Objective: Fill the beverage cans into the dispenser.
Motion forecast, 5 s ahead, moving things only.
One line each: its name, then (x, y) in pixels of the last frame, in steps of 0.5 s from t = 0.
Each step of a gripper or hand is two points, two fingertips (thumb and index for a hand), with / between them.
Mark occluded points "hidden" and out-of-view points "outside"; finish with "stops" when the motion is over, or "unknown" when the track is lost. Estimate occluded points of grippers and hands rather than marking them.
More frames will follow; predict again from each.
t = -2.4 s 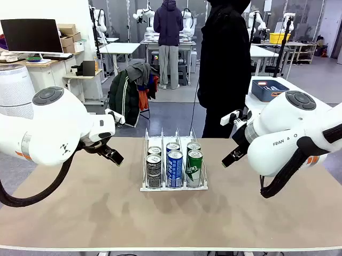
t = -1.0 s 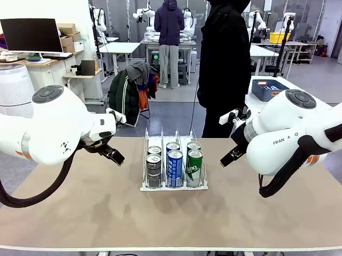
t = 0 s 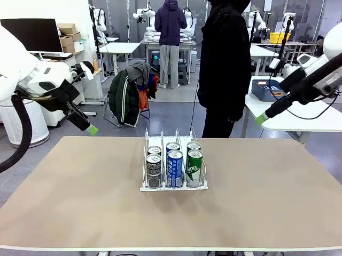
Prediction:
robot's left gripper: (96, 134)/(88, 121) (99, 136)/(91, 123) (89, 101)/(83, 91) (80, 75)/(72, 64) (75, 65)/(64, 51) stops
robot's right gripper: (262, 120)/(255, 125) (263, 118)/(254, 123) (272, 73)/(265, 75) (293, 44)/(286, 43) (300, 30)/(289, 31) (300, 31)/(290, 31) (303, 31)/(291, 32) (309, 30)/(298, 32) (312, 23)/(302, 27) stops

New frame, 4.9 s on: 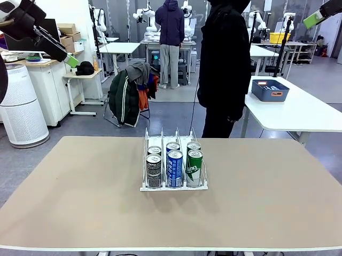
robot's left gripper: (76, 65)/(64, 51) (63, 43)/(52, 29) (59, 17)/(45, 6) (58, 17)/(45, 6) (59, 17)/(45, 6) (66, 16)/(53, 6) (70, 17)/(58, 9) stops

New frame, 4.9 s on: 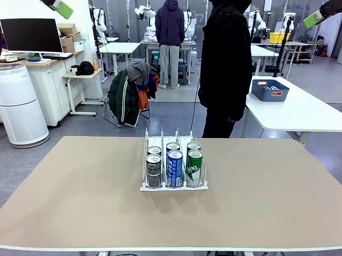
blue plastic basket: (270, 91) (270, 91) (270, 91) (270, 91) (270, 91) (270, 91) (270, 91) (270, 91) (270, 91) (270, 86) (271, 75)
hand on the left: (236, 121)/(234, 123) (236, 121)/(234, 123) (236, 121)/(234, 123) (236, 121)/(234, 123) (236, 121)/(234, 123) (236, 121)/(234, 123) (236, 121)/(234, 123) (243, 114)/(241, 117) (271, 86)/(272, 91) (275, 84)/(277, 90) (276, 72)/(281, 77)

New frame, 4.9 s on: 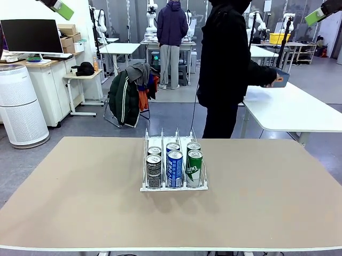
blue plastic basket: (271, 77) (267, 66) (258, 66) (229, 73) (185, 73) (164, 81) (162, 85) (167, 84) (171, 84) (177, 85) (175, 86)
hand on the left: (278, 75)/(282, 79) (269, 61)/(276, 67) (249, 59)/(255, 66) (206, 64)/(211, 71) (157, 60)/(158, 70) (139, 69)/(134, 75) (136, 75)/(132, 79) (139, 73)/(136, 79) (145, 72)/(141, 79) (150, 75)/(146, 81) (148, 76)/(145, 81)
hand on the right: outside (251, 53)/(255, 52) (254, 57)/(259, 54) (237, 64)/(244, 62) (205, 62)/(211, 63) (191, 71)/(196, 76) (188, 75)/(194, 79) (192, 73)/(198, 77) (193, 74)/(198, 78) (176, 78)/(179, 81) (174, 77)/(177, 82)

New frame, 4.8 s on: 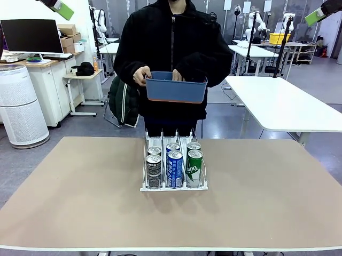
blue plastic basket: (176, 87) (173, 85) (168, 84) (162, 86) (158, 87) (160, 88) (164, 90) stops
green and white beverage can: hidden (174, 75) (215, 47) (220, 58) (226, 65) (231, 66) (237, 68) stops
hand on the left: (150, 76)/(146, 82) (146, 75)/(143, 81) (142, 74)/(138, 80) (136, 77)/(132, 83) (133, 78)/(127, 84) (135, 77)/(129, 84) (139, 80)/(133, 86) stops
hand on the right: (174, 81)/(178, 84) (174, 73)/(175, 79) (215, 47)/(217, 51) (216, 56)/(224, 63) (218, 61)/(230, 70) (223, 62)/(236, 72) (228, 65)/(241, 74) (229, 65)/(242, 75) (228, 65)/(241, 75) stops
robot's right gripper: (315, 19)/(306, 22) (315, 19)/(306, 22) (315, 19)/(306, 22) (315, 19)/(306, 22) (315, 19)/(306, 22) (315, 19)/(306, 22) (315, 19)/(306, 22) (315, 19)/(305, 22) (279, 25)/(272, 27) (256, 44)/(249, 48) (255, 50)/(248, 55)

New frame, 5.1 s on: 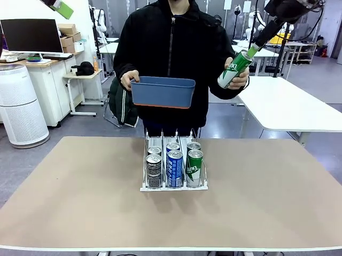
hand on the right: (226, 66)/(240, 76) (226, 65)/(240, 75) (226, 65)/(240, 75) (225, 65)/(239, 74) (226, 64)/(241, 73) (227, 65)/(242, 75) (227, 66)/(241, 77) (227, 68)/(241, 78) (227, 69)/(241, 79) (225, 68)/(244, 80) (221, 63)/(254, 84)
robot's right gripper: (255, 51)/(247, 57) (252, 56)/(245, 61) (247, 58)/(239, 62) (243, 60)/(235, 64) (241, 63)/(233, 66) (242, 64)/(234, 66) (239, 67)/(234, 69) (239, 70)/(236, 71) stops

